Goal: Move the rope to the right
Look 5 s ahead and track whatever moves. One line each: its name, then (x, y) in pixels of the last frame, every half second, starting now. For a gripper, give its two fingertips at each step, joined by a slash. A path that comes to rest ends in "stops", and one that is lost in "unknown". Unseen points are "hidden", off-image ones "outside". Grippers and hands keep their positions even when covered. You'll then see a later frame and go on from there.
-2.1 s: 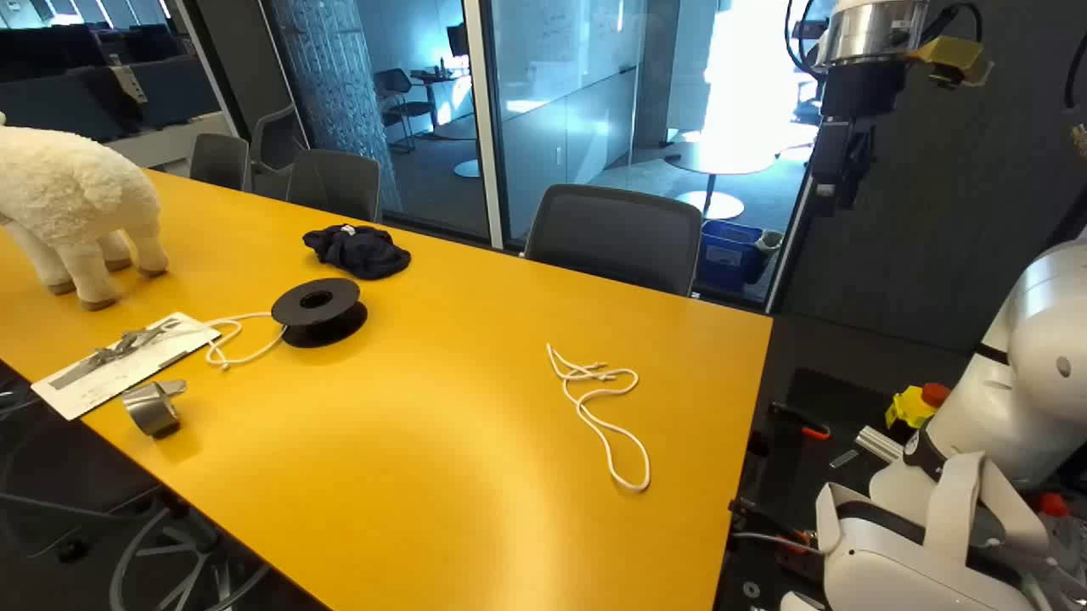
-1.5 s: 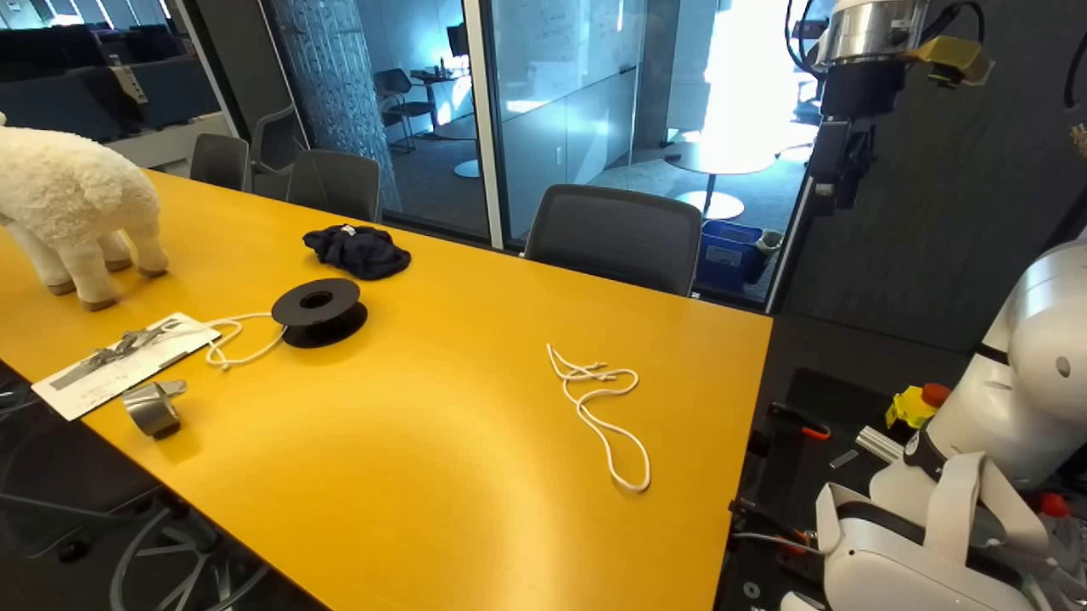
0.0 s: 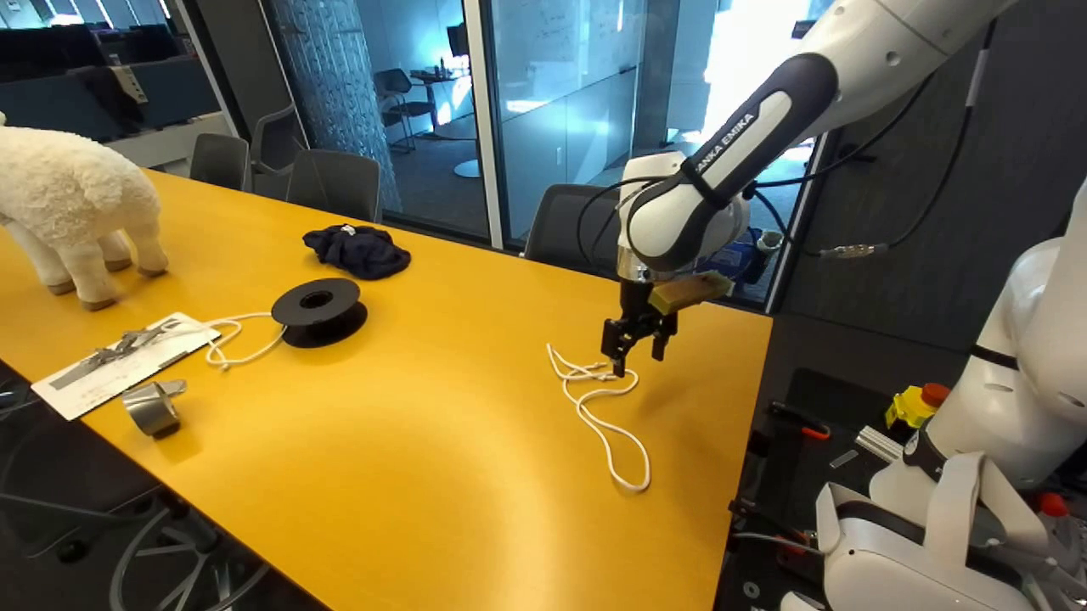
gripper: (657, 358)/(622, 375) (618, 388)/(576, 398) (608, 387)/(564, 386) (613, 386)/(569, 381) (609, 381)/(567, 374) (611, 381)/(570, 374) (612, 379)/(571, 374) (617, 373)/(576, 368) (621, 384)/(579, 379) stops

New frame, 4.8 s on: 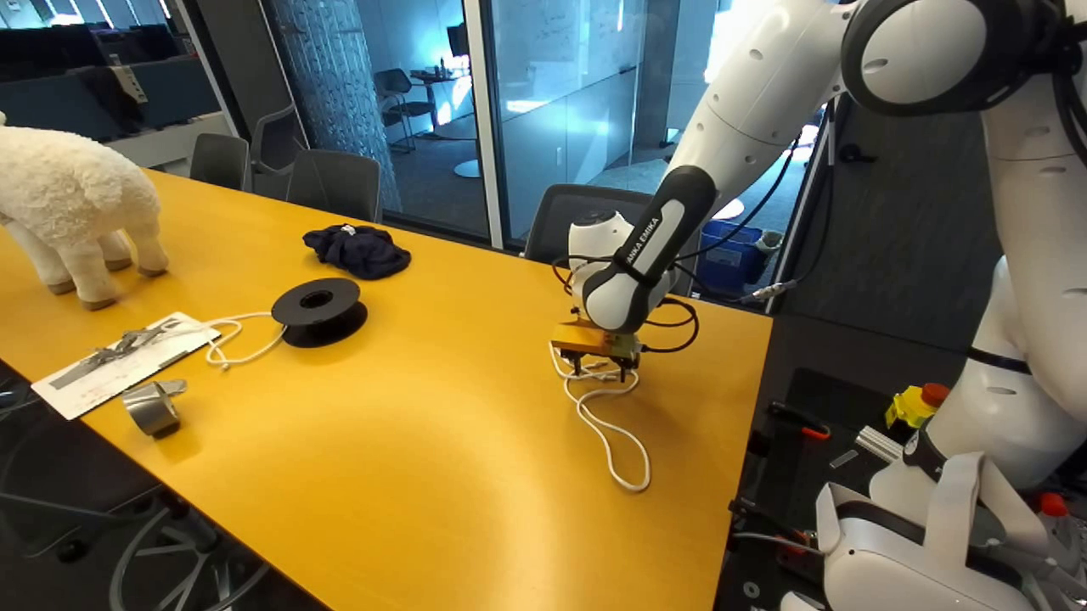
white rope: (601, 411) (603, 411) (603, 411) (600, 412) (598, 413) (596, 414) (605, 399) (632, 367) (645, 369) (657, 373) (661, 376)
gripper: (622, 379)/(580, 373) (623, 381)/(582, 375) (623, 378)/(582, 372) (625, 381)/(583, 376) (610, 380)/(589, 378) (602, 377)/(599, 377) (614, 339)/(610, 339) (646, 291)/(641, 291) (705, 313)/(701, 313) (720, 344)/(715, 345) (710, 352)/(689, 353)

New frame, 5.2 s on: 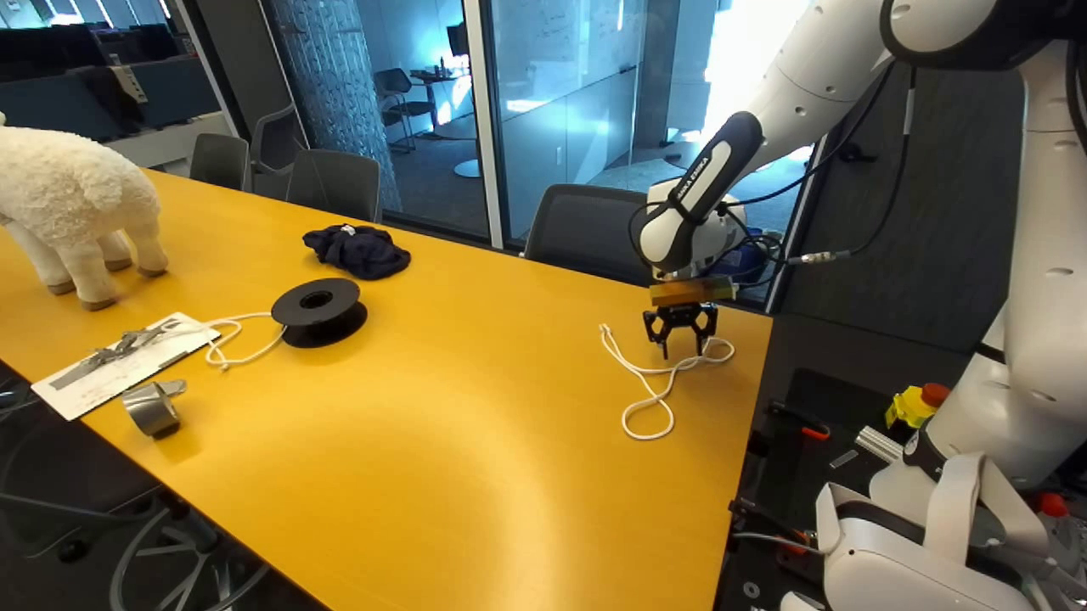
white rope: (661, 377) (661, 377) (661, 377) (661, 377) (661, 377) (659, 377) (654, 374) (635, 366) (595, 355) (589, 354) (595, 368)
gripper: (699, 353)/(669, 357) (680, 372)/(639, 386) (668, 397)/(635, 423) (644, 409)/(619, 439) (633, 416)/(611, 447) (620, 422)/(607, 440) (599, 415)/(598, 416) (563, 379)/(562, 380) (517, 319)/(516, 320) (540, 307)/(539, 307) (553, 390)/(551, 390)

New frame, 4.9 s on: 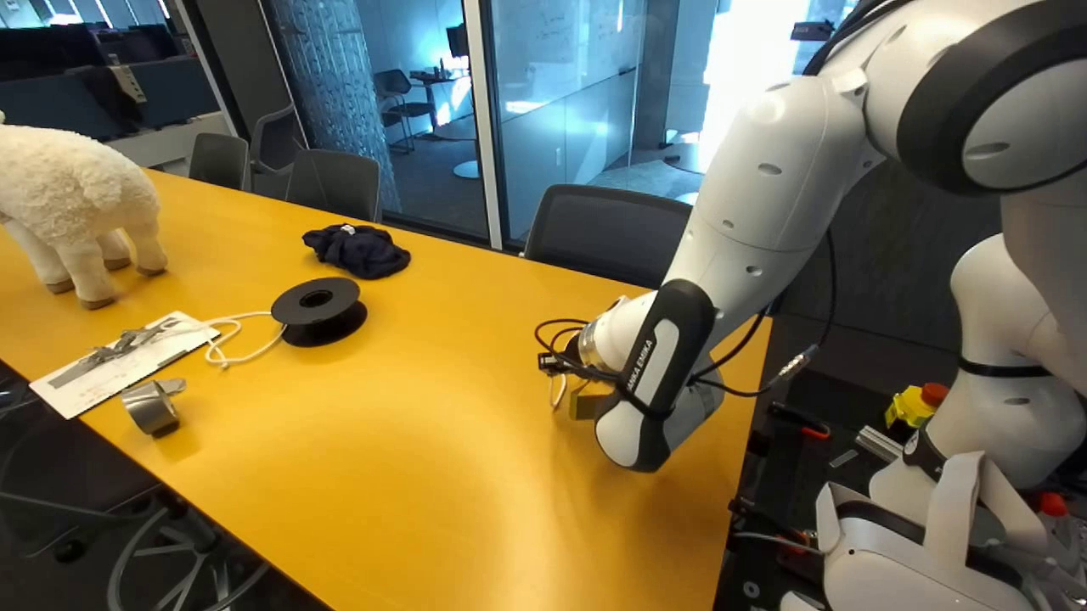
white rope: (593, 365) (603, 374) (616, 370) (621, 365) (624, 364) (627, 364) (634, 371) (637, 376) stops
gripper: (550, 372)/(548, 372) (584, 409)/(582, 409) (621, 395)/(620, 396) (597, 387)/(596, 387) (563, 357)/(561, 357) (606, 362)/(604, 361) (645, 390)/(643, 389) (650, 430)/(648, 429) (640, 431)/(639, 430) (641, 431)/(640, 430) (652, 440)/(641, 432)

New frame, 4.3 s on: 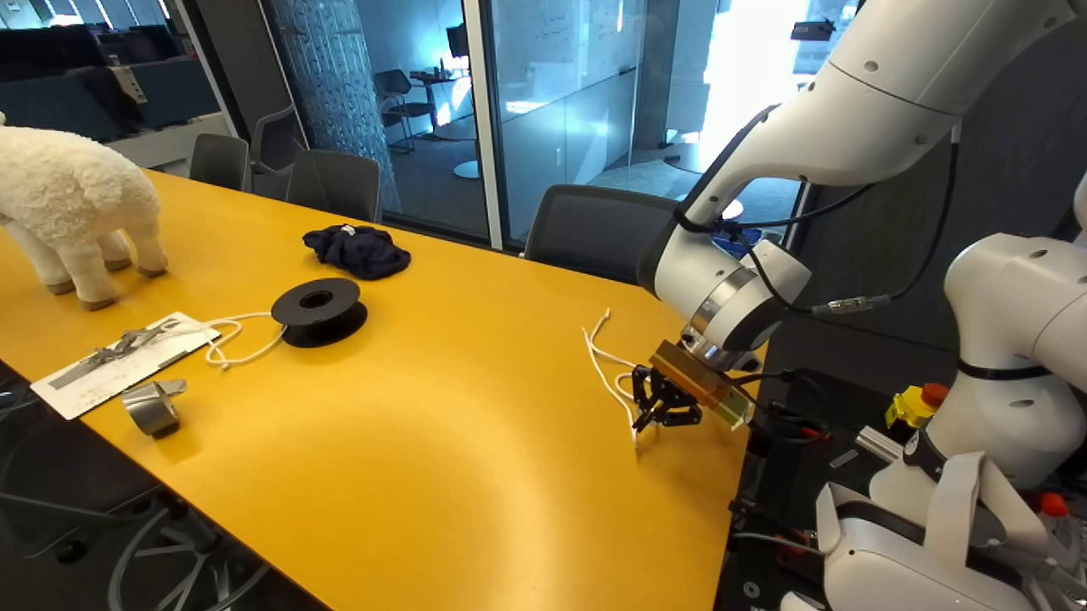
gripper: (639, 429)/(638, 428) (646, 436)/(643, 434) (673, 438)/(645, 418) (702, 409)/(658, 384) (710, 378)/(665, 369) (709, 367)/(670, 373) (730, 352)/(704, 372) (729, 316)/(712, 343) (712, 291)/(696, 318) (738, 250)/(726, 278) (822, 188)/(816, 216)

